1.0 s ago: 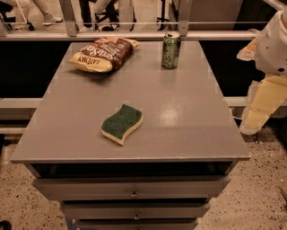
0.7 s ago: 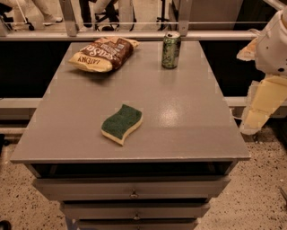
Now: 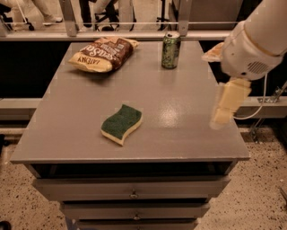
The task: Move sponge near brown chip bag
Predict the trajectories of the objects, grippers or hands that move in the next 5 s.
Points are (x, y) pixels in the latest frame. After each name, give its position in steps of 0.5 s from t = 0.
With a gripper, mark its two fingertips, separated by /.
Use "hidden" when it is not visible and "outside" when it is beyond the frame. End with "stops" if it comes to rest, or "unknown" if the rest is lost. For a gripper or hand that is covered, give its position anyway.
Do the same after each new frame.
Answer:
green and yellow sponge: (122, 124) (122, 124) (122, 124) (122, 124) (122, 125) (121, 126) (121, 127) (123, 121) (135, 113) (135, 105) (132, 88)
robot gripper: (215, 127)/(202, 57) (185, 130)/(168, 65) (161, 133)/(141, 72) (142, 137)/(117, 79) (133, 138)/(111, 89) (130, 138)/(112, 101) (126, 137)/(114, 113) (128, 131)/(117, 107) (140, 124)/(131, 99) (138, 115)/(130, 92) (133, 97)/(128, 76)

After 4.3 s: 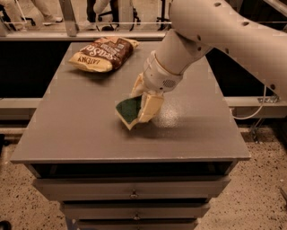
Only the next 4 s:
green and yellow sponge: (135, 111) (133, 93) (130, 76) (126, 63) (111, 60) (103, 64) (100, 66) stops
robot gripper: (139, 121)/(130, 97) (134, 103)/(128, 81) (130, 85)/(126, 66) (124, 71)/(122, 54) (109, 69)/(109, 51) (99, 86)/(104, 49) (101, 96)/(110, 49) (116, 100)/(124, 51) (131, 105)/(140, 54)

